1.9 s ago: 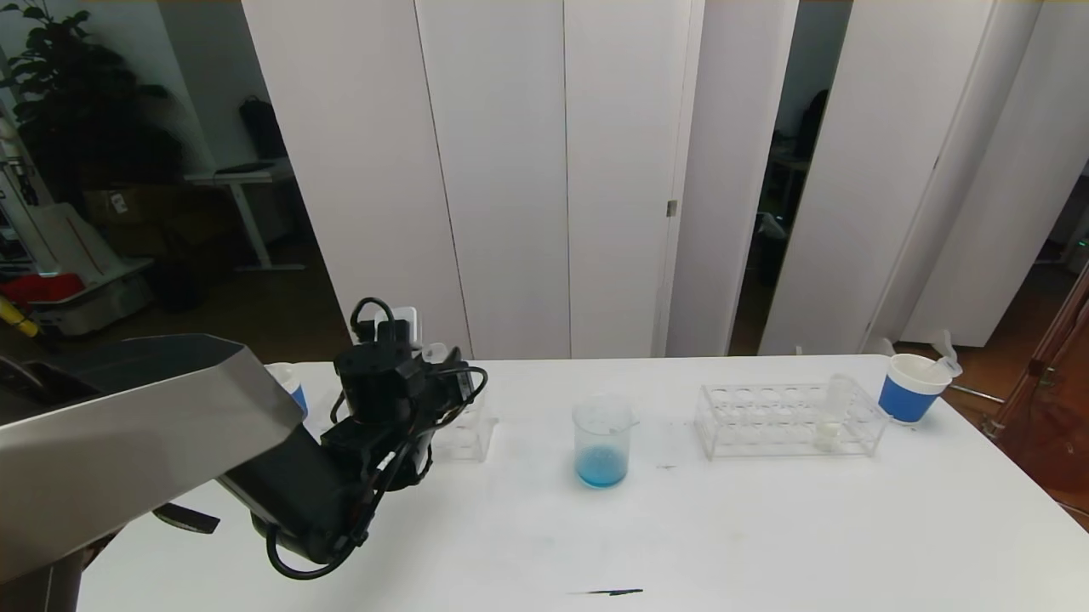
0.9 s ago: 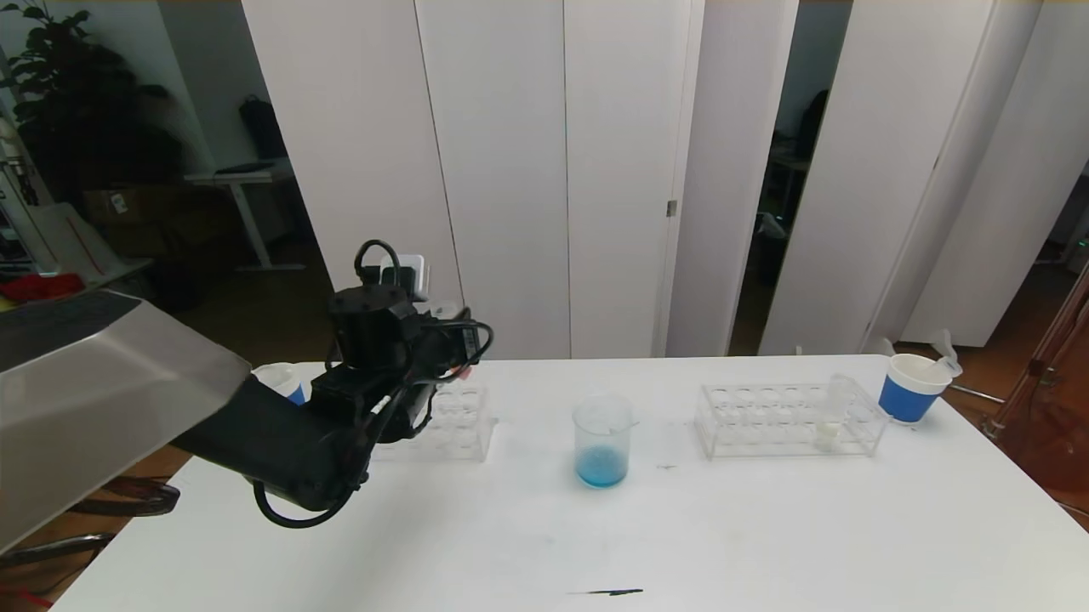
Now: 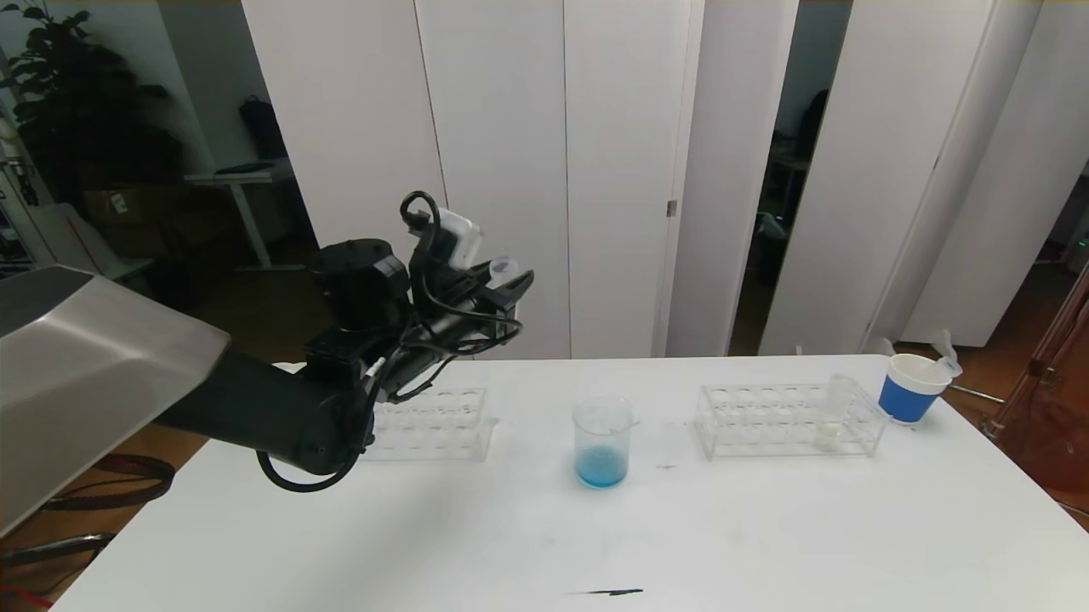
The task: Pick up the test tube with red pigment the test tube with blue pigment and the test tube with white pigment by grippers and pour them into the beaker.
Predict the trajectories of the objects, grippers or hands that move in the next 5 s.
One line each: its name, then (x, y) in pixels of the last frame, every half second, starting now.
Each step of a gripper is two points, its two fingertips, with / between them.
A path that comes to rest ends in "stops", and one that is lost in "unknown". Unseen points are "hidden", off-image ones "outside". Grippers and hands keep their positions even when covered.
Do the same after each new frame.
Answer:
test tube with red pigment: (502, 296) (540, 283) (548, 283) (553, 283) (559, 288) (562, 317) (563, 322) (565, 324) (574, 325) stops
left gripper: (487, 264)/(534, 272) (531, 252)/(579, 270) (548, 253)/(584, 275) (562, 254)/(587, 280) (576, 259)/(589, 288) (584, 290)/(592, 317) (590, 304)/(597, 330) (595, 307)/(599, 333) (603, 309)/(606, 335) stops

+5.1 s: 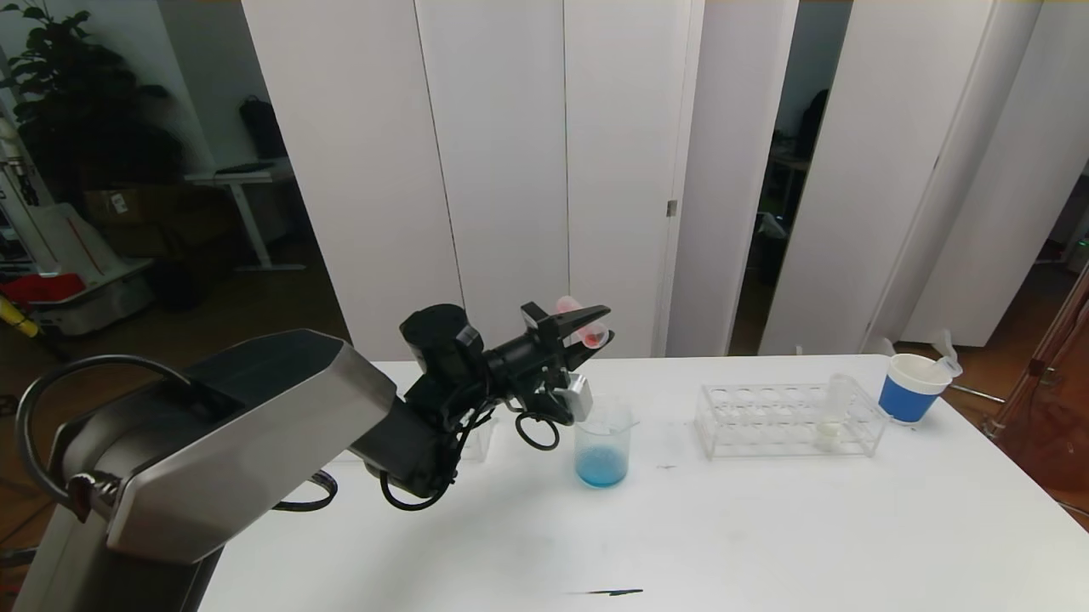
test tube with red pigment: (580, 323) (581, 318) (583, 316) (584, 314) (584, 310) (584, 302) (584, 294) (583, 287) (582, 284) (561, 271) (541, 258)
left gripper: (611, 308)/(613, 333) (612, 304)/(614, 328) (613, 302)/(615, 326) (613, 301)/(616, 325) (613, 296)/(616, 319) (614, 288)/(616, 312) (613, 281)/(616, 305) (613, 273)/(616, 299) (613, 270)/(614, 296) (581, 246)/(590, 273) (549, 222)/(565, 250)

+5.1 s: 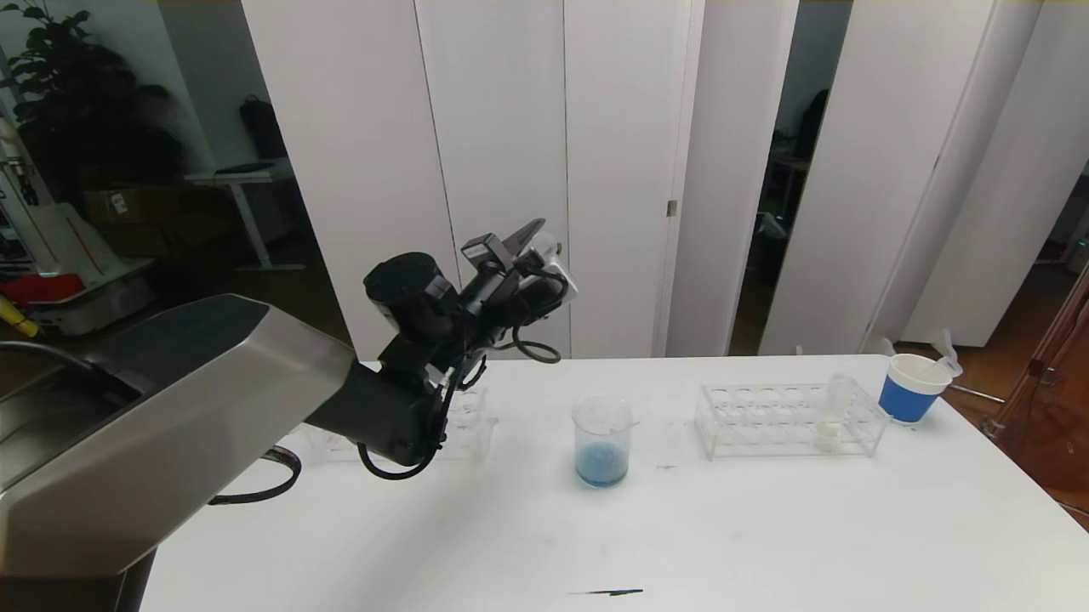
test tube with red pigment: (538, 257) (489, 284) (441, 312) (380, 321) (294, 293) (214, 270) (206, 318) (229, 356) (243, 370) (249, 375) (252, 376)
left gripper: (544, 219)/(561, 247) (487, 250)/(510, 268) (430, 281)/(459, 289) (363, 292)/(397, 293) (278, 267)/(313, 265) (198, 247)/(234, 241) (190, 299)/(228, 291) (209, 343)/(241, 326) (224, 357)/(258, 337) (232, 361)/(266, 342) (234, 363)/(273, 343)

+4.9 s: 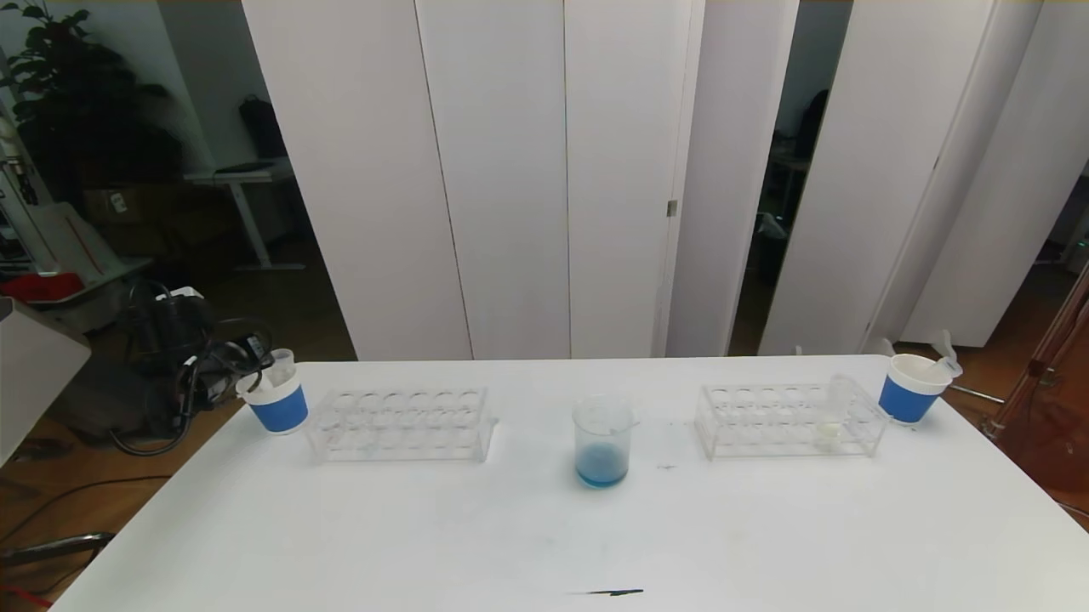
left gripper: (237, 362)/(271, 345) (223, 365)/(281, 334) (198, 344)/(266, 308) (141, 319)/(230, 276) (68, 412)/(177, 357) (34, 518)/(145, 459) outside outside outside outside outside

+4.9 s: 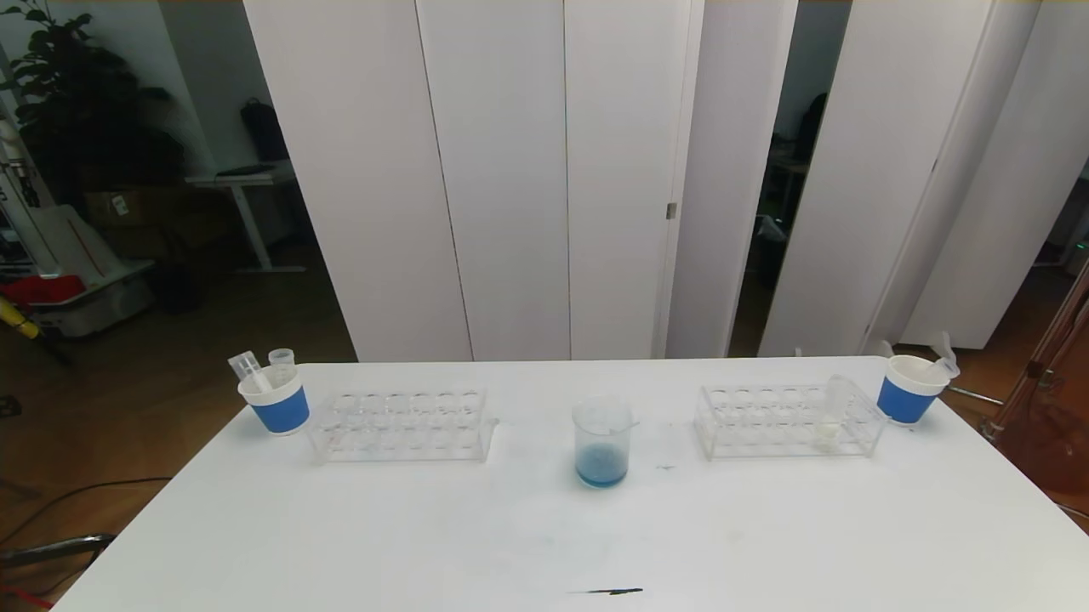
right gripper: outside outside outside outside (1042, 223)/(1079, 229) (946, 299)/(1021, 309) (912, 374)/(993, 382) (865, 404)/(950, 408) (831, 388)/(914, 390) (812, 382)/(891, 384) (797, 388)/(876, 388)

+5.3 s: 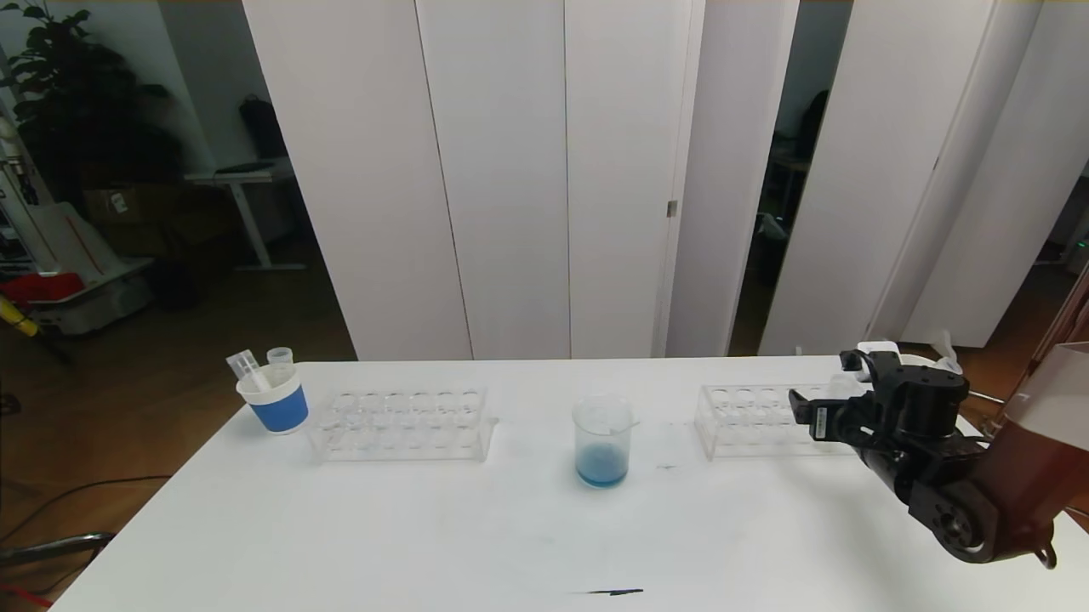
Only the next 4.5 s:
test tube with white pigment: (835, 411) (836, 411) (837, 411) (835, 411) (840, 403) (856, 352) (840, 291) (807, 233) (764, 223) (723, 248)
right gripper: (790, 391)/(868, 391) (802, 390)/(864, 390) (818, 391)/(855, 391) (818, 391)/(854, 391) (822, 382)/(859, 382) (836, 330)/(876, 332) (817, 272)/(854, 272) (778, 219)/(811, 214) (734, 213)/(765, 204) (694, 243)/(727, 229)

